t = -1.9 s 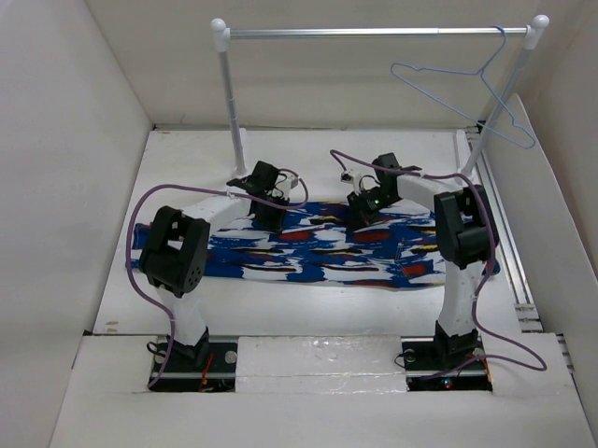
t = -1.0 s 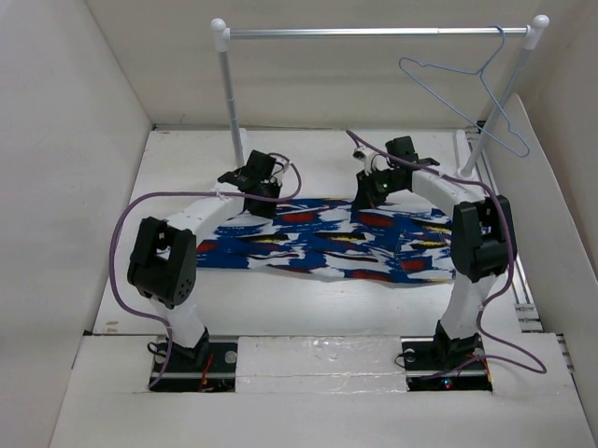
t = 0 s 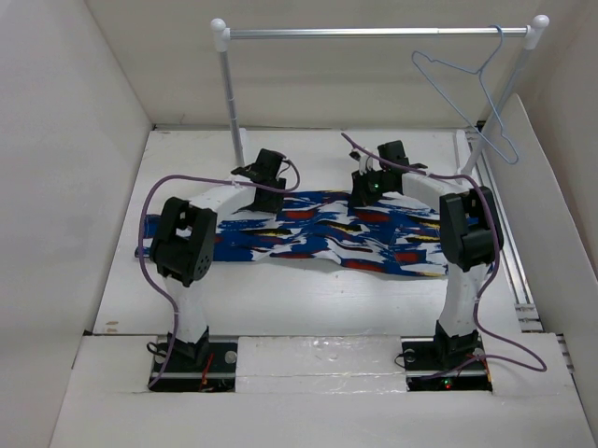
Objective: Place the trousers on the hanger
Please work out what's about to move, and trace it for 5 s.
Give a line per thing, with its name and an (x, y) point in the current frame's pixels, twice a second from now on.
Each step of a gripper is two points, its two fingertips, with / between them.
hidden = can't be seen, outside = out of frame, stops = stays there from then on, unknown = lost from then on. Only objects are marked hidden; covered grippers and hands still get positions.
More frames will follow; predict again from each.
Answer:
blue patterned trousers: (318, 231) (318, 231) (318, 231) (318, 230) (318, 227) (318, 223) (318, 223) (321, 228) (315, 241) (312, 245) (312, 245)
robot's left gripper: (257, 209)/(275, 212) (264, 211)/(267, 211) (257, 209)/(264, 210) (260, 210)/(262, 210) (256, 197)/(258, 197) (240, 200)/(261, 202) (215, 193)/(241, 185) (194, 242)/(208, 225) (152, 262)/(162, 240) (234, 188)/(245, 183) (314, 239)/(316, 240)
robot's right gripper: (349, 205)/(349, 205) (349, 204)/(349, 204) (349, 205)/(350, 205) (351, 201)/(351, 201) (351, 199)/(351, 199) (353, 192)/(360, 190) (358, 187)/(376, 179) (378, 252)/(382, 250) (381, 266)/(391, 263) (419, 235)/(444, 240) (470, 256)/(490, 281)

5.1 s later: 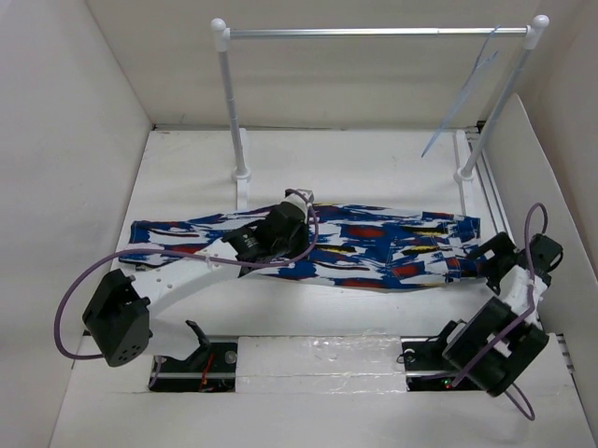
blue patterned trousers: (312, 245) (296, 239) (336, 230) (358, 231) (334, 236) (278, 244) (266, 257) (261, 264) stops
robot's left gripper: (309, 247)/(311, 247) (299, 249)/(302, 250) (307, 268)/(309, 269) (367, 285)/(369, 286) (336, 247)/(339, 248) (186, 136)/(189, 134) (187, 188)/(206, 176) (235, 246)/(249, 238) (254, 203)/(256, 202) (347, 217)/(350, 218) (330, 243)/(340, 247)
robot's right gripper: (468, 256)/(486, 281) (442, 244)/(444, 245) (472, 184)/(476, 186) (483, 168)/(488, 168) (393, 161)/(397, 160) (235, 201)/(238, 198) (258, 268)/(267, 257) (347, 280)/(347, 280) (348, 195)/(348, 195) (472, 94)/(506, 85) (476, 123)/(502, 117)

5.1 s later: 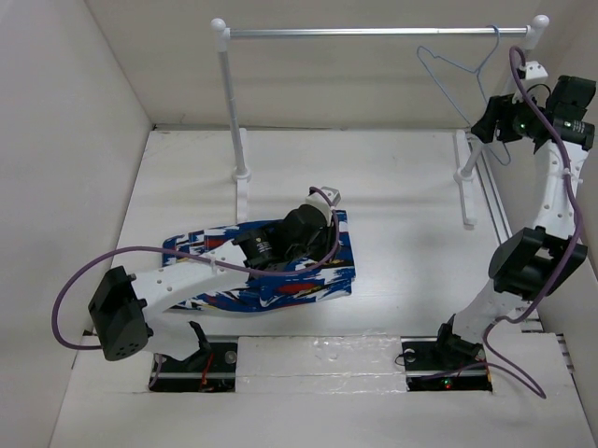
blue patterned trousers: (261, 264) (261, 264) (261, 264) (261, 264) (261, 264) (261, 264) (261, 264) (261, 264) (261, 264) (265, 263) (320, 250)
light blue wire hanger: (469, 94) (467, 81) (449, 99) (412, 168) (408, 195) (407, 210) (369, 251) (361, 256) (354, 251) (356, 254) (332, 262)
robot's left gripper: (330, 243)/(340, 247) (327, 234)/(341, 239) (354, 184)/(377, 190) (388, 174)/(413, 177) (389, 192)/(410, 191) (402, 198)/(405, 198) (372, 248)/(374, 247) (360, 248)/(362, 247) (349, 241)/(351, 241) (353, 246)/(356, 245) (328, 251)/(330, 251)
robot's right gripper: (473, 129)/(495, 124) (466, 112)/(466, 112) (453, 133)/(453, 133) (418, 194)/(418, 194) (410, 223)/(410, 223) (405, 240)/(406, 239) (393, 253)/(399, 250) (359, 257)/(365, 254) (344, 255)/(351, 253) (348, 250)/(348, 250) (408, 230)/(408, 230)

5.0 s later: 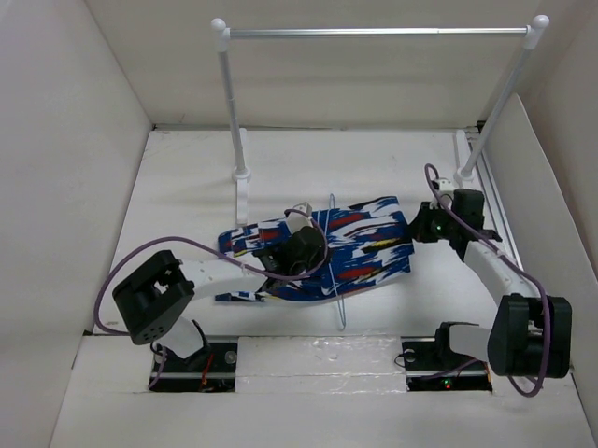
blue patterned trousers: (320, 250) (329, 252) (328, 253) (324, 247) (319, 229) (314, 211) (320, 190) (329, 197) (373, 170) (422, 145) (433, 143)
light blue wire hanger: (334, 261) (317, 265) (319, 260) (322, 245) (322, 215) (322, 185) (318, 170) (336, 162) (390, 132) (442, 105) (463, 102)
robot's left gripper: (329, 251)/(331, 251) (313, 255)/(315, 255) (322, 247)/(325, 247) (324, 220)/(327, 220) (324, 183)/(327, 182) (328, 163)/(331, 163) (322, 155)/(325, 155) (323, 135)/(346, 134) (314, 136)/(340, 136) (299, 190)/(323, 191) (302, 201)/(325, 202)
robot's right gripper: (405, 229)/(405, 229) (420, 237)/(420, 237) (417, 240)/(417, 240) (393, 219)/(413, 213) (321, 225)/(336, 210) (308, 208)/(313, 204) (310, 196)/(310, 196) (326, 178)/(326, 178) (377, 142)/(377, 142) (431, 110)/(431, 110) (458, 101)/(458, 101)

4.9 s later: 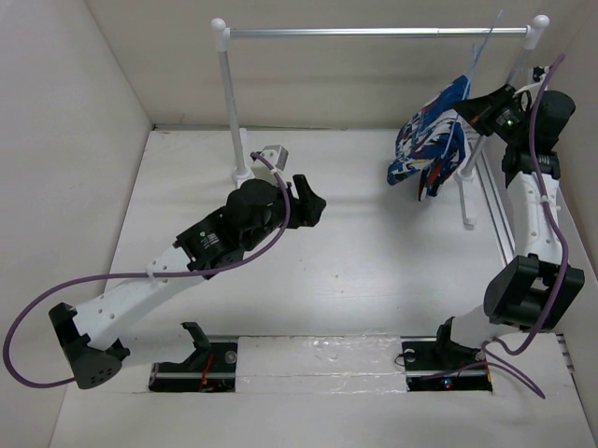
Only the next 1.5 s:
blue patterned trousers: (431, 142) (451, 152) (449, 142) (451, 140)
light blue wire hanger: (462, 101) (475, 110) (470, 108) (469, 107)
robot's left gripper: (302, 200)/(324, 201) (303, 203)/(326, 204) (300, 197)/(326, 197) (264, 174)/(289, 168)
robot's right gripper: (454, 102)/(454, 102) (466, 111)/(466, 111) (487, 95)/(504, 107) (419, 142)/(445, 131)

